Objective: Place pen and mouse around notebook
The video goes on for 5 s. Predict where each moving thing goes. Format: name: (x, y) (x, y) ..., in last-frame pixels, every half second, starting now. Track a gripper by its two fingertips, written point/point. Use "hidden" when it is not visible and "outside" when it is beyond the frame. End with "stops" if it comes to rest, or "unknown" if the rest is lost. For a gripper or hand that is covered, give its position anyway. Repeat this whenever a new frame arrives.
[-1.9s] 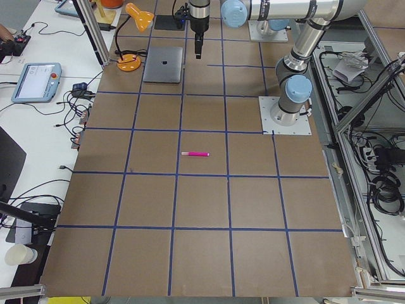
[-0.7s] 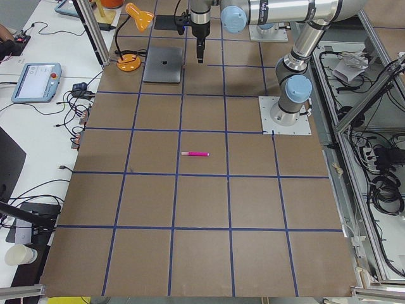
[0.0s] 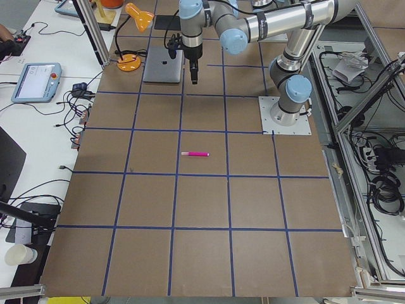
pink pen: (195, 154) (195, 154) (195, 154) (195, 154) (195, 154) (195, 154) (195, 154) (195, 156) (192, 154) (183, 139) (177, 113)
white computer mouse: hidden hidden (198, 7) (187, 1) (174, 14) (173, 18) (173, 21) stops
right gripper (near arm): (194, 84)/(194, 80) (194, 114)/(194, 110) (193, 134)/(193, 130) (192, 149)/(193, 144) (191, 158)/(192, 153) (192, 157)/(192, 153) (192, 157)/(192, 153) (192, 157)/(192, 154) (190, 156)/(190, 152) (182, 142)/(182, 138) (177, 115)/(176, 111)
left gripper (far arm): outside outside (195, 10)/(194, 5) outside (171, 17)/(170, 12) (169, 15)/(169, 10) (168, 13)/(167, 8) outside outside outside outside

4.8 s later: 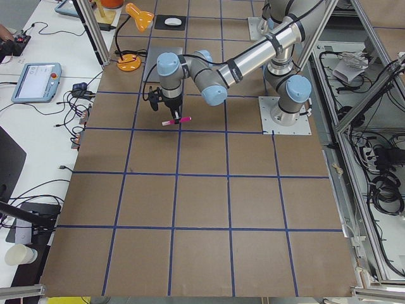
pink pen: (177, 121) (177, 102) (180, 85) (186, 71) (190, 63) (193, 60) (193, 61) stops
right gripper (near arm): (177, 123)/(176, 120) (177, 103)/(176, 100) (181, 87)/(179, 84) (187, 72)/(184, 70) (192, 64)/(188, 64) (194, 62)/(191, 61) (195, 62)/(191, 61) (195, 63)/(192, 62) (196, 63)/(191, 63) (198, 62)/(190, 60) (197, 61)/(187, 59)

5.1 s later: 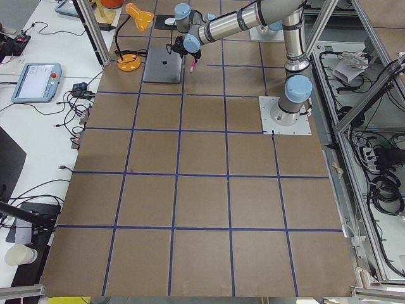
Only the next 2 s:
right gripper (near arm): (197, 61)/(186, 60) (192, 65)/(185, 62) (187, 68)/(184, 65) (185, 69)/(184, 66) (190, 67)/(189, 63)

